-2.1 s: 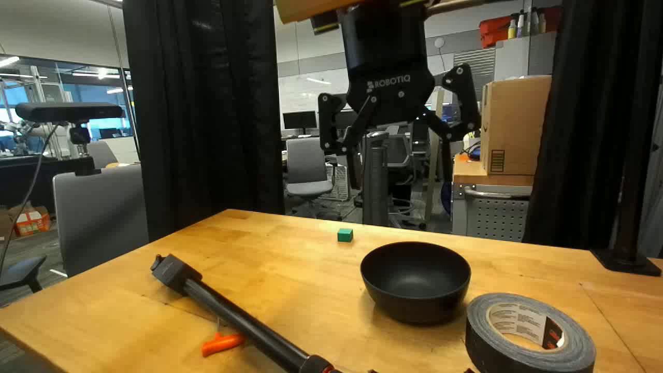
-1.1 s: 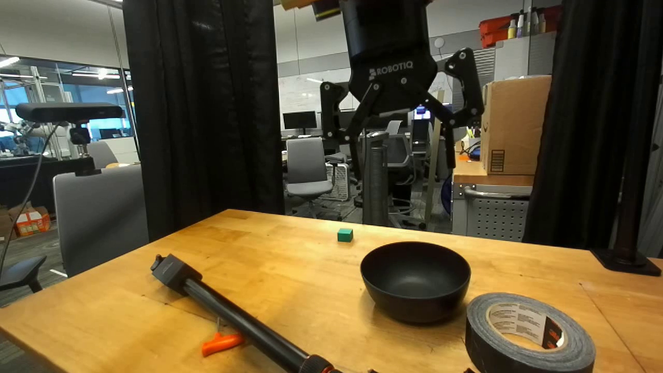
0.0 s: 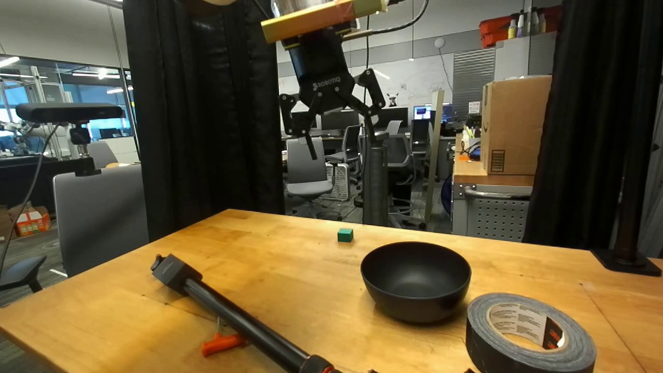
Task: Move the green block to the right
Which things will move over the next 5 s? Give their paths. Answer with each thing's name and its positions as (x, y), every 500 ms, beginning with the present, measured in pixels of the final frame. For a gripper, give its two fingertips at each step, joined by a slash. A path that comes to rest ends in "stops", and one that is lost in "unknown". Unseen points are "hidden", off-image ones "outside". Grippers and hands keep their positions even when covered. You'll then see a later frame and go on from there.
gripper: (373, 142)/(319, 159) (376, 127)/(333, 140) (358, 127)/(320, 135) (360, 136)/(323, 142) (366, 158)/(330, 163) (356, 175)/(323, 181) (351, 191)/(318, 196) (355, 202)/(323, 206) (361, 211)/(330, 216) (360, 217)/(330, 222) (364, 218)/(334, 224)

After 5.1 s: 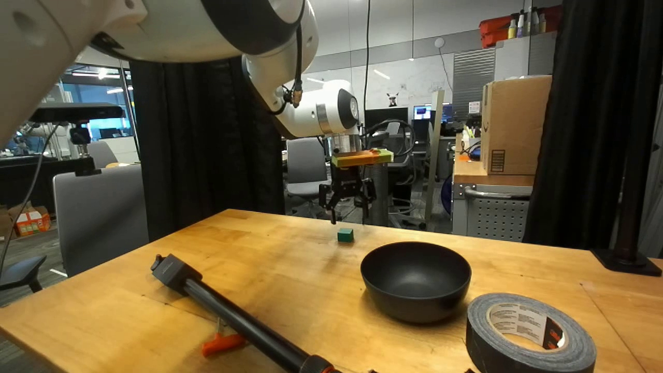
green block: (345, 235) (345, 235) (345, 235) (346, 235) (355, 235) (371, 233) (398, 234) (430, 234) (453, 233) (450, 238) (440, 243)
gripper: (365, 218)/(335, 224) (369, 226)/(339, 232) (363, 231)/(333, 238) (357, 237)/(340, 241) (359, 237)/(343, 241) (378, 236)/(361, 240) (410, 237)/(391, 241) (443, 239)/(421, 242) (472, 239)/(446, 241) (468, 244)/(443, 246) (443, 255)/(419, 257)

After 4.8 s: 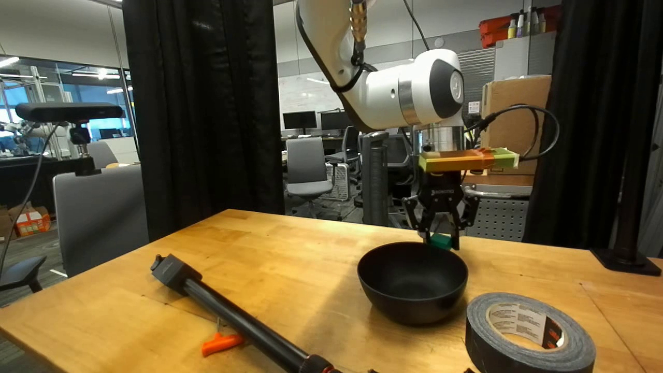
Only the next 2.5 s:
gripper: (454, 251)/(430, 252) (433, 262)/(410, 263) (431, 260)/(399, 262) stops

